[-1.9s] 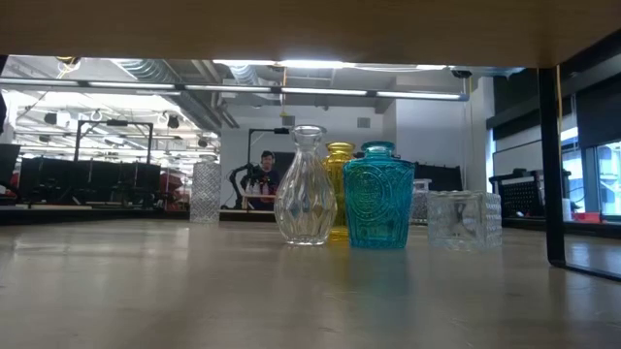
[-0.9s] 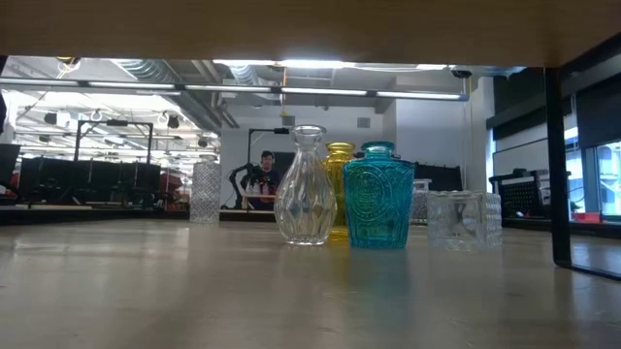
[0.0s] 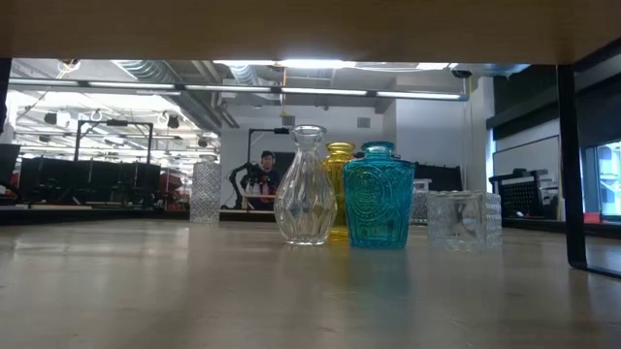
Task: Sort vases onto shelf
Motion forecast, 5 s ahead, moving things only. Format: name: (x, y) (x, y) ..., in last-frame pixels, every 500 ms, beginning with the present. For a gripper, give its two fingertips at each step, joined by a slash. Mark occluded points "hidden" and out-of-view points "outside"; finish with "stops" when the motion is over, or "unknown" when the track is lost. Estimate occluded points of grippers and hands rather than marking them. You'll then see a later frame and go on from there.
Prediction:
left gripper: outside outside outside outside outside outside outside (35, 60)/(29, 12) (39, 59)/(33, 12) (46, 57)/(40, 13) (50, 58)/(49, 19)

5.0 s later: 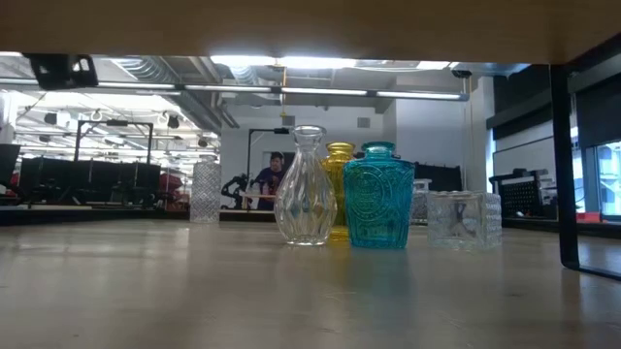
yellow glass vase: (340, 193) (340, 193) (340, 193) (343, 192) (334, 163) hidden hidden hidden hidden hidden hidden
clear teardrop vase: (306, 189) (306, 189) (306, 189) (302, 188) (286, 185) stops
wide teal embossed vase: (378, 197) (378, 197) (378, 197) (383, 197) (394, 196) stops
left gripper: (50, 58)/(49, 19) (71, 58)/(70, 24) (88, 58)/(88, 27) (89, 58)/(89, 27) (90, 58)/(90, 27) (92, 58)/(92, 27) stops
right gripper: outside outside (343, 129)/(354, 139) (343, 149)/(357, 154) (341, 127)/(350, 130) outside outside outside outside outside outside

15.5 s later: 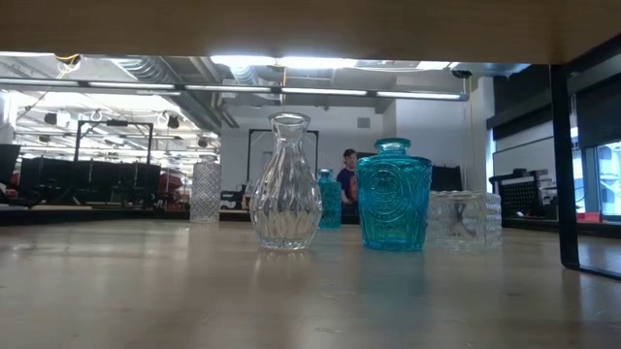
clear cylindrical textured vase: (206, 190) (206, 190) (206, 190) (206, 190) (206, 190) (203, 189) (178, 156) hidden hidden hidden hidden
left gripper: outside outside outside (200, 137)/(208, 130) (198, 154)/(208, 150) (197, 160)/(206, 159) (176, 123)/(183, 122) outside outside outside outside

